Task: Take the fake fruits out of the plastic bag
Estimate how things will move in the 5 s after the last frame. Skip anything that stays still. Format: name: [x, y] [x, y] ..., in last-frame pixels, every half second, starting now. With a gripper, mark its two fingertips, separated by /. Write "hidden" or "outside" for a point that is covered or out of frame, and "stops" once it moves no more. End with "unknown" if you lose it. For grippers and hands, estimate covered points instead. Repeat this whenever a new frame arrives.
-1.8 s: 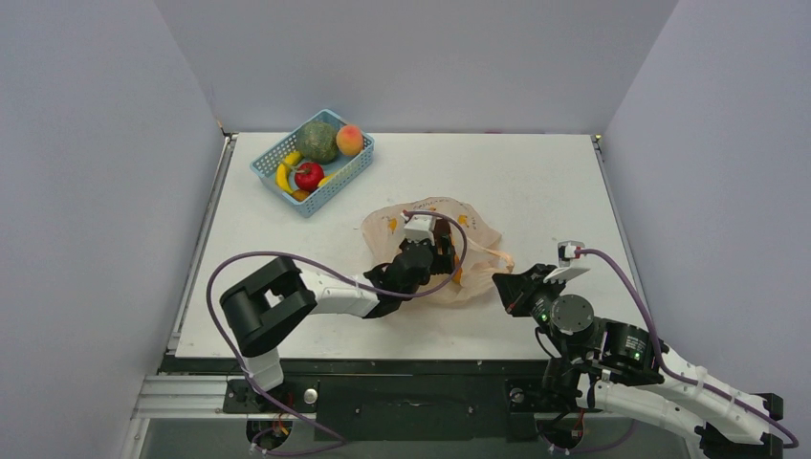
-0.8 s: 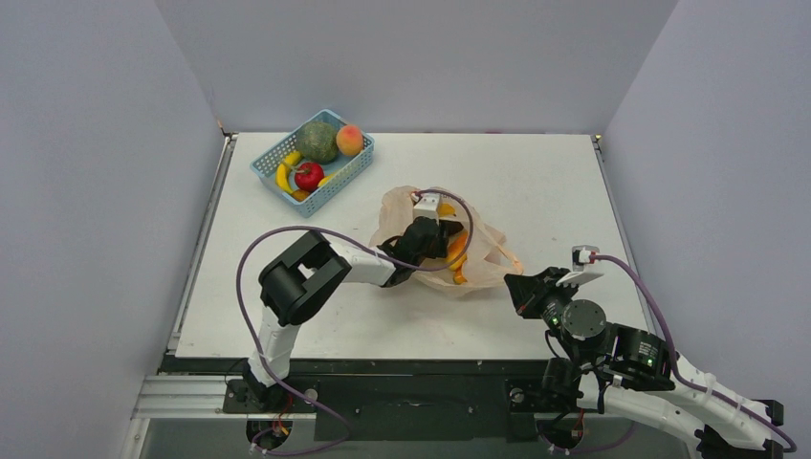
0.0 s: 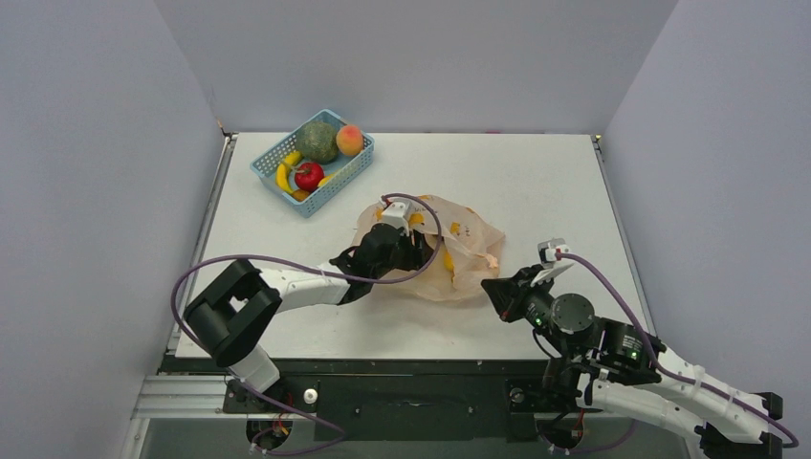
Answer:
plastic bag with banana print: [431, 247] [411, 246] [419, 263] [422, 269] [416, 270] [417, 270] [427, 269] [437, 270] [449, 270] stops
orange-red mango: [446, 260] hidden hidden hidden hidden hidden hidden [454, 279] [459, 277] [455, 276] [445, 270]
robot's left gripper: [415, 247]/[432, 251] [386, 269]/[409, 273] [418, 283]/[440, 290] [429, 288]/[452, 296] [405, 278]/[432, 285] [388, 281]/[415, 288] [403, 284]/[429, 292] [430, 279]/[454, 288] [459, 290]/[478, 298] [463, 288]/[470, 290] [432, 274]/[440, 277]
robot's right gripper: [481, 281]/[483, 281] [411, 282]/[413, 281] [469, 313]/[471, 313] [498, 305]/[521, 308] [461, 259]/[498, 249] [429, 295]/[460, 277] [469, 284]/[472, 283] [487, 290]/[490, 290] stops

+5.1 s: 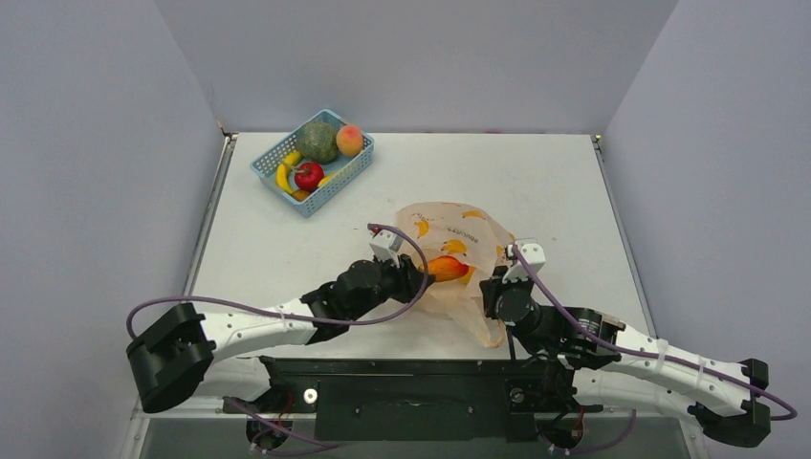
plastic bag with banana print: [455, 268] [449, 252] [446, 250] [444, 251] [444, 250] [444, 250] [435, 233] [412, 254] [414, 264] [426, 278] [431, 280]
orange-red mango: [444, 269] [390, 237] [325, 173] [281, 159] stops
robot's left gripper: [424, 273]/[432, 276] [376, 259]/[385, 261] [306, 187]/[318, 185] [270, 172]/[277, 166] [274, 166]/[284, 155] [260, 177]/[282, 155] [309, 229]/[333, 216] [324, 275]/[342, 271] [390, 319]/[411, 327] [417, 290]/[443, 299] [421, 283]/[449, 291]
robot's right gripper: [481, 283]/[483, 282] [470, 266]/[472, 266] [470, 268]/[472, 268] [473, 270]/[476, 269] [477, 270]/[479, 269] [477, 270]/[480, 269] [453, 233]/[456, 233] [393, 269]/[395, 268] [429, 292]/[431, 291] [464, 306]/[467, 306] [473, 306]/[476, 305]

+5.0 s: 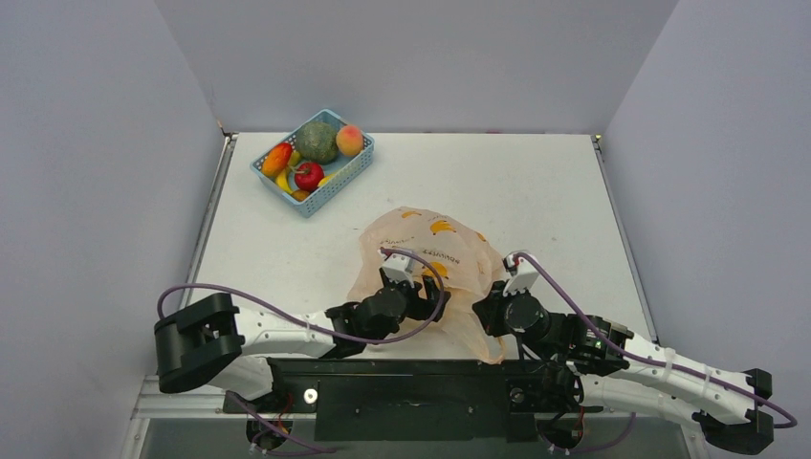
plastic bag with banana print: [430, 280] [445, 276] [456, 268] [456, 268] [462, 268] [456, 271] [441, 278] [429, 283] [424, 285] [426, 284] [430, 281]
robot's left gripper: [422, 284]/[448, 292] [430, 278]/[458, 286] [422, 283]/[449, 288] [428, 293]/[453, 296] [425, 298]/[450, 300] [406, 289]/[433, 291] [385, 286]/[413, 289] [409, 288]/[436, 295] [401, 292]/[426, 303] [321, 272]/[345, 285] [286, 281]/[312, 294]
robot's right gripper: [473, 306]/[476, 305] [487, 317]/[490, 317] [501, 307]/[536, 316] [463, 289]/[499, 300] [474, 275]/[509, 289] [463, 291]/[466, 290] [441, 291]/[443, 290] [447, 298]/[456, 295] [448, 288]/[480, 276] [421, 298]/[440, 268] [413, 290]/[421, 267]

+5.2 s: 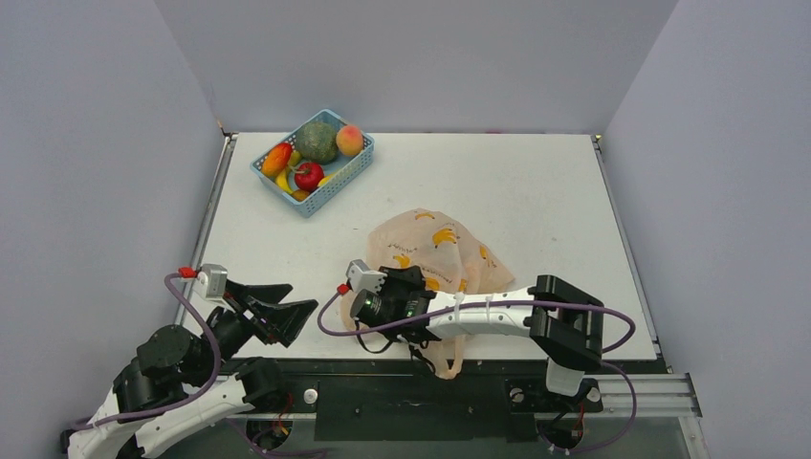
plastic bag with banana print: [431, 280] [411, 283] [392, 284] [390, 278] [394, 276] [398, 274] [397, 276] [397, 275] [404, 264] [419, 265] [424, 263]
robot's left gripper: [291, 285]/[317, 300] [321, 297]/[348, 309] [352, 301]/[380, 311] [341, 287]/[366, 299] [356, 303]/[381, 317] [358, 310]/[382, 324] [385, 304]/[409, 313] [384, 278]/[408, 282] [399, 253]/[432, 254] [410, 253]/[435, 255] [405, 249]/[430, 255]
robot's right gripper: [416, 268]/[417, 265] [375, 216]/[377, 214] [373, 259]/[401, 236] [395, 287]/[436, 271] [394, 319]/[431, 300] [414, 300]/[417, 299] [416, 289]/[419, 288] [414, 293]/[416, 292] [420, 295]/[423, 294] [448, 299]/[450, 298] [456, 304]/[459, 303]

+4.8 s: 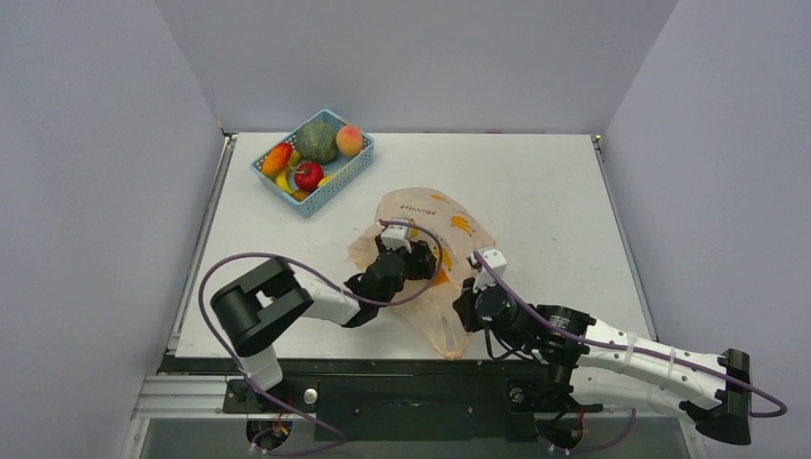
dark red apple: [419, 256] [416, 277] [394, 280] [326, 200] [306, 180] stops
robot's left gripper: [410, 247]/[435, 251] [403, 277]/[425, 285] [378, 286]/[394, 297] [309, 203]/[339, 204] [293, 191]/[315, 180] [286, 183]/[316, 171] [290, 183]/[323, 172] [379, 280]/[405, 291] [409, 305]/[438, 321] [417, 284]/[446, 296] [420, 269]/[446, 277]
robot's right gripper: [454, 304]/[456, 303] [458, 293]/[461, 292] [460, 277]/[463, 276] [464, 280]/[467, 280] [466, 280]/[468, 280] [467, 281]/[469, 280] [470, 285]/[472, 284] [479, 306]/[481, 306] [486, 316]/[488, 316] [475, 301]/[477, 301] [477, 298]/[479, 298]

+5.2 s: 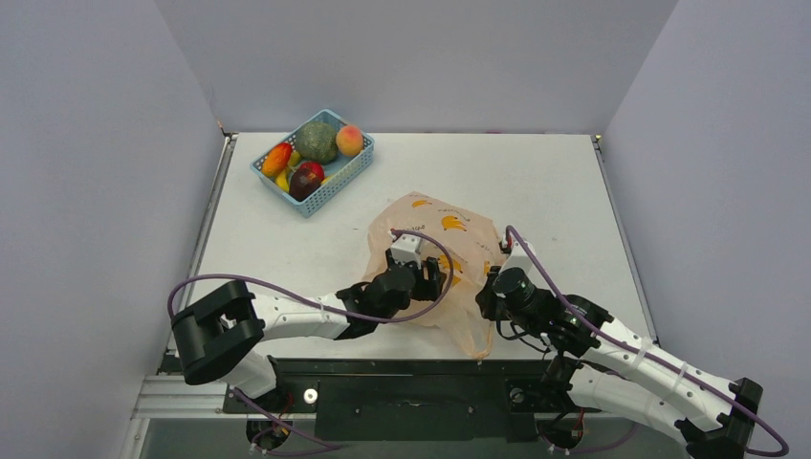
plastic bag with banana print: [435, 268] [440, 263] [448, 255] [453, 255] [456, 257] [439, 263] [414, 272] [416, 275] [421, 277] [435, 276] [455, 274]
small dark brown fruit: hidden hidden hidden hidden [436, 242] [422, 249] [403, 258] hidden hidden hidden hidden
robot's left gripper: [421, 267]/[444, 274] [425, 261]/[446, 266] [423, 248]/[450, 252] [430, 242]/[439, 243] [410, 253]/[416, 254] [399, 259]/[417, 265] [370, 286]/[392, 290] [383, 292]/[410, 298] [411, 267]/[438, 272] [411, 244]/[445, 252] [422, 243]/[454, 251]
robot's right gripper: [477, 298]/[480, 298] [477, 297]/[480, 297] [477, 296]/[479, 296] [475, 297]/[478, 297] [474, 296]/[476, 296] [433, 281]/[435, 280] [396, 305]/[398, 303] [426, 311]/[428, 309] [434, 315]/[436, 314] [434, 318]/[436, 317] [439, 321]/[440, 319]

